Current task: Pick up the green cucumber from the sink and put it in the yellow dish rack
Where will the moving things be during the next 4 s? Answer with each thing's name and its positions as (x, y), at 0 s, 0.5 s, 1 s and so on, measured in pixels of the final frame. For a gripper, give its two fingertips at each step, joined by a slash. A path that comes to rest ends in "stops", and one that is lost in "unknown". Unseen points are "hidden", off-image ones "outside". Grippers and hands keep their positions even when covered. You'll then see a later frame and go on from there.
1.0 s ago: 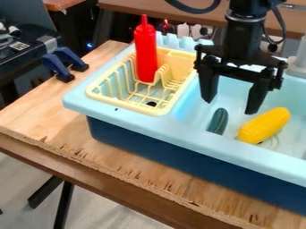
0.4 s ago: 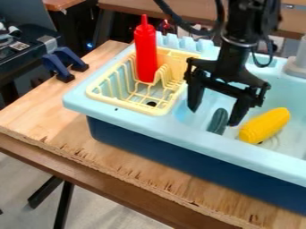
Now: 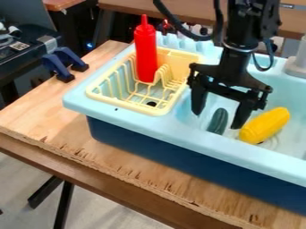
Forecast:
green cucumber: (218, 123) (218, 124) (218, 124) (214, 113) (197, 57) (165, 55) (154, 76) (149, 92) (148, 100)
black robot gripper: (197, 114)/(234, 128) (200, 123)/(231, 134) (202, 131)/(227, 139) (201, 127)/(221, 133) (182, 72)/(205, 78) (151, 66)/(174, 71) (141, 84)/(161, 89) (138, 100)/(156, 104) (133, 102)/(161, 107)

